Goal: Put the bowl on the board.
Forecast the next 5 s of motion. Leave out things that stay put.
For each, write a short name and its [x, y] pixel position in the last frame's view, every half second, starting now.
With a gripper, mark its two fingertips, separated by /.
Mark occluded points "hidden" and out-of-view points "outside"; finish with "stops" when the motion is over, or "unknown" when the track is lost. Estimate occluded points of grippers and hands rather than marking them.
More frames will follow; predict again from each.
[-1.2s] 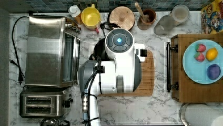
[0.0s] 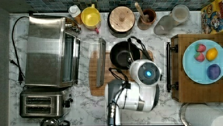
black bowl: [125, 55] [134, 67] [140, 73] [140, 72] [140, 74] stops
gripper: [134, 69]/[132, 67] [142, 86]/[141, 83] [145, 89]/[144, 86] [145, 87]/[145, 85] [145, 92]/[144, 84] [146, 93]/[145, 84] stops

